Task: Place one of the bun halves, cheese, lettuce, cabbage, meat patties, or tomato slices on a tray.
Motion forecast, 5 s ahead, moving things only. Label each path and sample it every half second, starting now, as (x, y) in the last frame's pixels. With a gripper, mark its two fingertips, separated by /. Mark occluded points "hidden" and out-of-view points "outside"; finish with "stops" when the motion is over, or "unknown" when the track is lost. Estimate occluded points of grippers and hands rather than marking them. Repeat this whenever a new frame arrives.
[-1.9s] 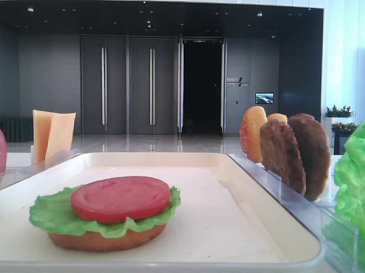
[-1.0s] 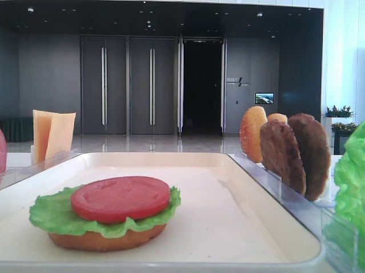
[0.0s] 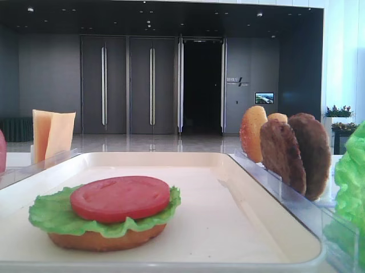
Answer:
robot's right gripper: outside outside outside outside outside (293, 14)/(336, 20) (254, 61)/(296, 67) (249, 74)/(289, 79) (250, 88)/(289, 92) (249, 109)/(287, 112) (244, 108)/(282, 112)

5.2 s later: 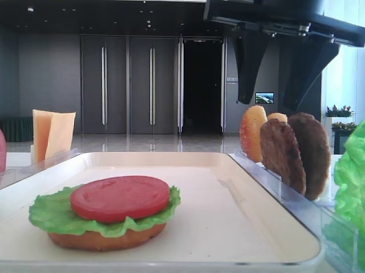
brown meat patty: (283, 158) (283, 158) (283, 158) (283, 158) (283, 158) (286, 158) (282, 140) (270, 97) (282, 42) (288, 30) (257, 18)
robot's right gripper: (246, 108)/(283, 112) (247, 116)/(285, 120) (253, 125)/(289, 129) (254, 139)/(290, 142) (254, 150)/(288, 153) (270, 153)/(285, 154) (274, 141)/(286, 141) (258, 90)/(270, 91) (269, 22)/(281, 26) (279, 12)/(293, 17) outside

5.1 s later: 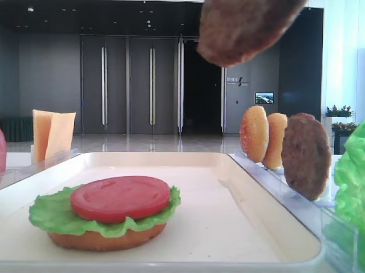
brown meat patty: (252, 16) (140, 2) hidden hidden hidden (2, 14) (20, 53) (57, 101) (94, 148) (104, 169) (105, 169)
robot's right gripper: outside outside outside outside outside outside/(7, 14) (26, 67)/(35, 84) (84, 120)/(94, 134) (106, 131)/(115, 144) (108, 149)/(117, 161) (102, 141)/(122, 168)

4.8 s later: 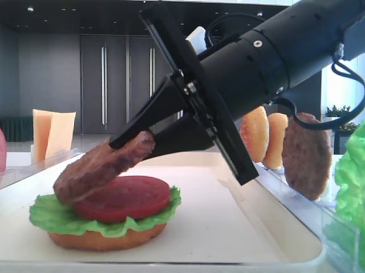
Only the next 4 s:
brown meat patty: (104, 168) (107, 171) (110, 178) (112, 184) (113, 189) stops
robot's right gripper: (108, 148)/(117, 162) (95, 118)/(124, 160) (134, 99)/(167, 131) (184, 23)/(216, 54) (364, 7)/outside outside stops

